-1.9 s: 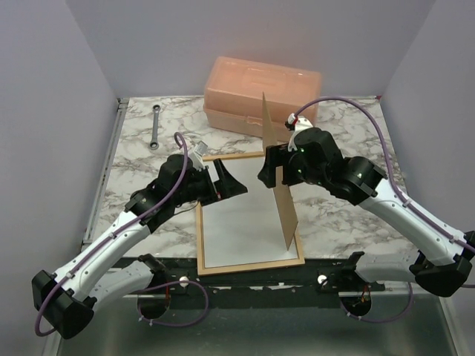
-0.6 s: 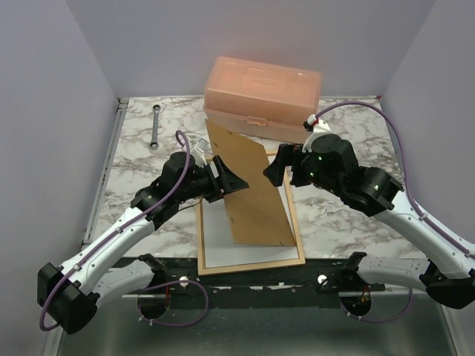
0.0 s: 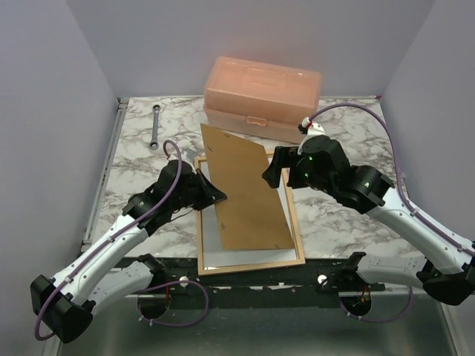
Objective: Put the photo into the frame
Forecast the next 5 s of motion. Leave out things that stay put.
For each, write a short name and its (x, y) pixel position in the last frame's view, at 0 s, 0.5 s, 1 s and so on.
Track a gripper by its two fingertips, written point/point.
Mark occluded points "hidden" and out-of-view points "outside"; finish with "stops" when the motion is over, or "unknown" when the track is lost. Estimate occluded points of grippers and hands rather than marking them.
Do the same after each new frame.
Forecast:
brown backing board: (246, 191) (243, 186) (242, 181) (249, 178) (255, 179) (259, 176) (262, 182) (265, 188) (268, 194) (269, 197) (271, 201)
wooden picture frame: (246, 210) (245, 210) (243, 210) (243, 210) (243, 210) (243, 210) (243, 210) (243, 210) (243, 210) (243, 210) (257, 203)
white photo sheet: (246, 210) (244, 210) (243, 210) (243, 210) (243, 210) (243, 210) (243, 210) (243, 210) (243, 210) (243, 210) (257, 203)
robot's left gripper: (224, 196)/(225, 195) (217, 192)/(218, 192) (214, 192)/(214, 192) (219, 188)/(219, 188) (220, 190)/(220, 190) (220, 191)/(221, 191) (219, 190)/(219, 189) (203, 197)/(213, 190) (189, 214)/(204, 206) (192, 224)/(200, 220) (208, 221)/(213, 220)
robot's right gripper: (265, 174)/(291, 171) (270, 178)/(293, 180) (285, 183)/(299, 192) (289, 178)/(294, 184) (290, 173)/(297, 180) (293, 166)/(294, 170) (295, 168)/(294, 168) (293, 173)/(293, 173) (291, 181)/(291, 181) (292, 184)/(292, 185) (292, 187)/(292, 188)

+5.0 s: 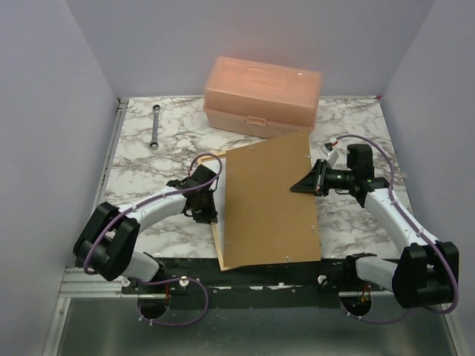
wooden picture frame: (258, 203) (264, 207) stops
white photo sheet: (258, 203) (264, 207) stops
robot's left gripper: (212, 221)/(217, 220) (219, 219)/(223, 219) (219, 220)/(223, 220) (218, 222)/(222, 222) (213, 219)/(231, 220) (209, 220)/(216, 218) stops
robot's right gripper: (292, 188)/(293, 188) (294, 190)/(295, 190) (294, 190)/(295, 191) (294, 187)/(294, 188) (292, 188)/(292, 188) (291, 184)/(291, 184) (288, 184)/(288, 185) (284, 186)/(284, 186) (282, 186)/(284, 187) (275, 195)/(288, 201) (276, 199)/(296, 203)

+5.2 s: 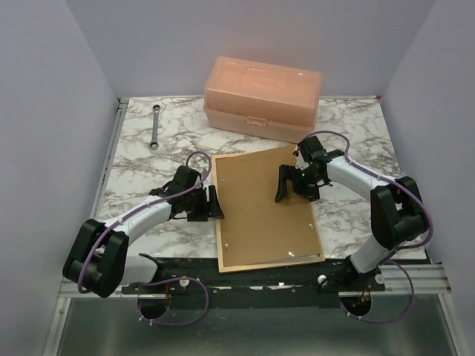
robot's left gripper: (209, 218)/(224, 216) (208, 217)/(224, 214) (211, 217)/(224, 213) (216, 216)/(223, 214) (215, 215)/(221, 214) (215, 215)/(220, 214) (216, 215)/(221, 214) (209, 216)/(229, 212) (206, 222)/(225, 215) (205, 230)/(223, 224) (202, 241)/(220, 239)
robot's right gripper: (277, 200)/(299, 203) (280, 198)/(303, 201) (278, 200)/(301, 202) (276, 203)/(299, 204) (277, 203)/(300, 204) (278, 201)/(302, 201) (288, 199)/(314, 199) (291, 201)/(316, 202) (292, 207)/(316, 210) (281, 212)/(305, 214) (281, 212)/(305, 214)

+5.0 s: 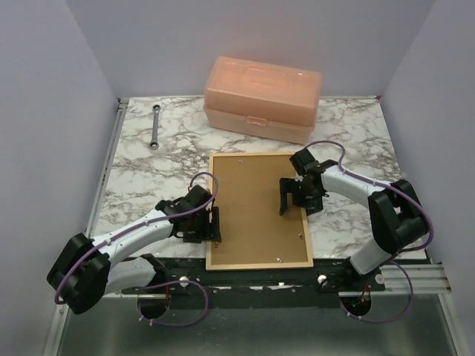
brown backing board: (258, 209) (258, 209) (259, 209) (252, 208) (241, 207) (236, 207) (236, 207) (235, 208) (242, 208) (248, 211) (249, 212)
wooden picture frame: (258, 209) (258, 209) (259, 209) (252, 208) (241, 207) (236, 207) (236, 207) (235, 208) (242, 208) (248, 211) (249, 212)
robot's left gripper: (202, 241)/(220, 239) (206, 242)/(220, 242) (211, 242)/(213, 242) (203, 237)/(226, 235) (185, 239)/(210, 234) (184, 240)/(210, 235) (184, 240)/(209, 235) (184, 240)/(209, 235) (194, 238)/(217, 234) (199, 240)/(223, 235) (197, 227)/(217, 220)
robot's right gripper: (281, 212)/(305, 214) (281, 212)/(305, 214) (282, 213)/(306, 214) (277, 215)/(301, 215) (262, 213)/(285, 211) (273, 233)/(297, 230) (275, 232)/(295, 229) (283, 229)/(287, 229) (291, 227)/(294, 227) (281, 230)/(306, 229) (283, 196)/(307, 200)

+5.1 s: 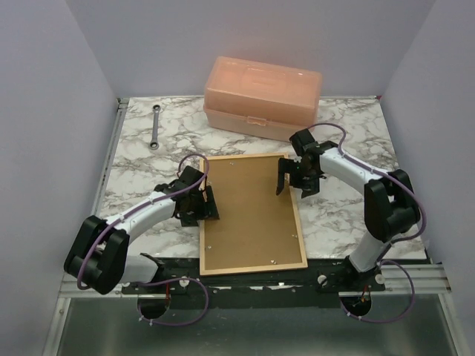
brown backing board: (249, 212) (254, 214) (256, 217) (257, 218) (257, 218) (256, 217) (261, 222) stops
wooden picture frame: (249, 212) (254, 214) (256, 217) (257, 218) (257, 218) (256, 217) (261, 222) stops
robot's left gripper: (199, 223)/(218, 217) (207, 225)/(224, 221) (208, 230)/(230, 226) (208, 230)/(229, 226) (209, 230)/(229, 226) (209, 229)/(229, 226) (212, 231)/(231, 228) (209, 211)/(230, 204) (213, 192)/(229, 187) (212, 190)/(226, 187) (215, 187)/(218, 187)
robot's right gripper: (278, 193)/(302, 196) (278, 204)/(301, 207) (284, 206)/(308, 209) (283, 186)/(305, 189) (291, 183)/(305, 185) (297, 182)/(299, 183) (303, 190)/(305, 190) (292, 186)/(314, 190) (290, 195)/(312, 199) stops

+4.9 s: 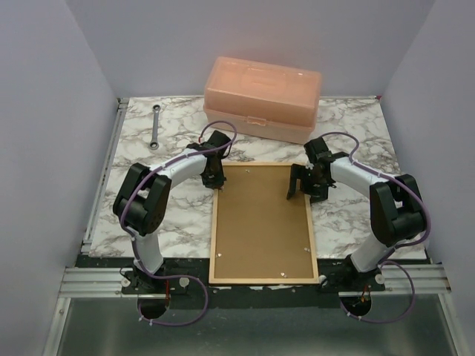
brown backing board: (262, 221) (262, 221) (262, 221) (263, 220) (263, 220) (264, 220) (264, 220) (264, 220) (264, 220) (263, 220) (248, 207)
wooden picture frame: (262, 221) (262, 221) (262, 221) (263, 220) (263, 220) (264, 220) (264, 220) (264, 220) (264, 220) (263, 220) (248, 207)
robot's left gripper: (215, 187)/(218, 187) (210, 188)/(223, 185) (213, 188)/(226, 186) (218, 186)/(221, 186) (213, 187)/(225, 185) (215, 188)/(227, 186) (219, 187)/(222, 186) (214, 186)/(226, 186) (208, 207)/(226, 204) (216, 223)/(232, 220) (214, 242)/(230, 236)
robot's right gripper: (289, 197)/(310, 201) (289, 197)/(310, 201) (289, 197)/(310, 202) (289, 197)/(310, 202) (289, 198)/(311, 202) (290, 198)/(311, 203) (290, 198)/(311, 203) (290, 199)/(312, 203) (292, 204)/(315, 211) (287, 211)/(310, 215) (254, 170)/(277, 170)

